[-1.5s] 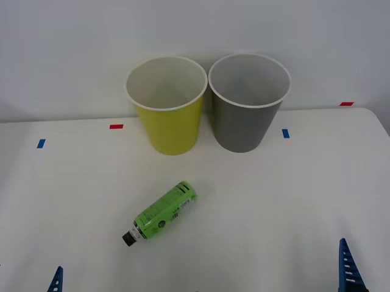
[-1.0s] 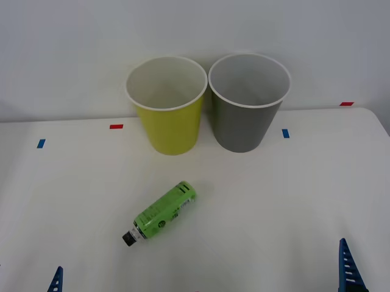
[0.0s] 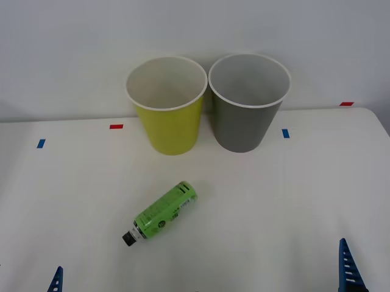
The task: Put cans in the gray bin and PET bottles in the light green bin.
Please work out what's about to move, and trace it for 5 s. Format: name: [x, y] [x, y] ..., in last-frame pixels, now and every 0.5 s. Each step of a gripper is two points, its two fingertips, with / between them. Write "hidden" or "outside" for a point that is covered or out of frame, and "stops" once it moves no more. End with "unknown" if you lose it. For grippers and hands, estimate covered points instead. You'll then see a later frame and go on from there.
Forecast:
robot's left gripper: [57, 270]/outside [57, 270]/outside [57, 270]/outside [57, 270]/outside [64, 264]/[10, 257] [82, 254]/[34, 235] [103, 246]/[63, 219] [123, 233]/[89, 202] [137, 223]/[107, 190] [158, 222]/[133, 187] [160, 226]/[136, 191]

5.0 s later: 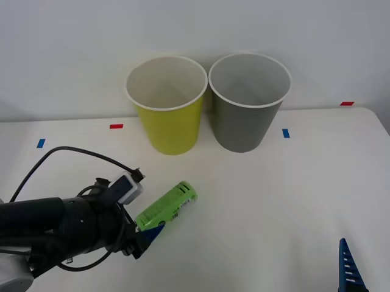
robot's left gripper: [160, 226]/[136, 191] [167, 228]/[142, 194] [183, 218]/[156, 188] [188, 217]/[161, 189] [189, 216]/[164, 187] [186, 218]/[162, 190] [185, 215]/[159, 189] [191, 216]/[163, 191] [195, 215]/[167, 192] [192, 215]/[166, 193] [184, 206]/[177, 201]

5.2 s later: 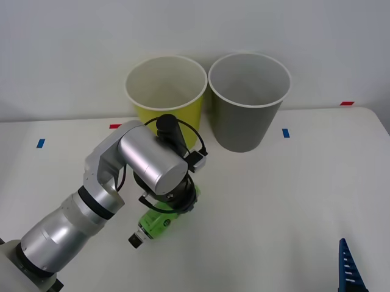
green-labeled PET bottle: [166, 212] [170, 198] [173, 186] [174, 164] [171, 133] [157, 99] [150, 70] [150, 45] [150, 19] [165, 12] [180, 15]
robot's left gripper: [184, 204]/[179, 200] [186, 197]/[182, 193] [194, 180]/[190, 176] [195, 155]/[190, 150] [192, 120]/[186, 116] [180, 86]/[174, 82] [156, 41]/[149, 38] [144, 2]/[136, 0] outside outside outside

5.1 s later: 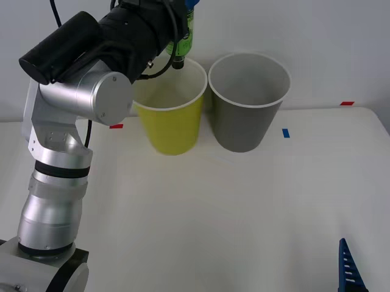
green-labeled PET bottle: [181, 15] [177, 15] [177, 73] [176, 115] [171, 117] [167, 117] [162, 114] [161, 113] [164, 115] [166, 116] [168, 117]
robot's left gripper: outside outside outside outside [168, 5]/outside [134, 46]/[86, 36] [114, 90]/[69, 82] [102, 106]/[56, 99] [91, 141]/[42, 136] [79, 179]/[32, 177] [69, 211]/[19, 207]

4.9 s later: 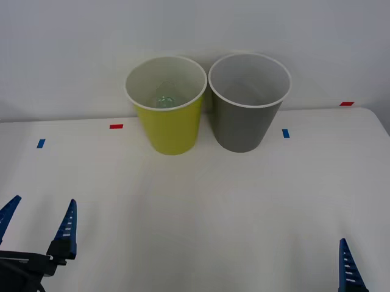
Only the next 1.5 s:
robot's left gripper: [71, 205]/[20, 201] [64, 243]/[12, 240] [59, 264]/[5, 262] [59, 268]/[4, 266]

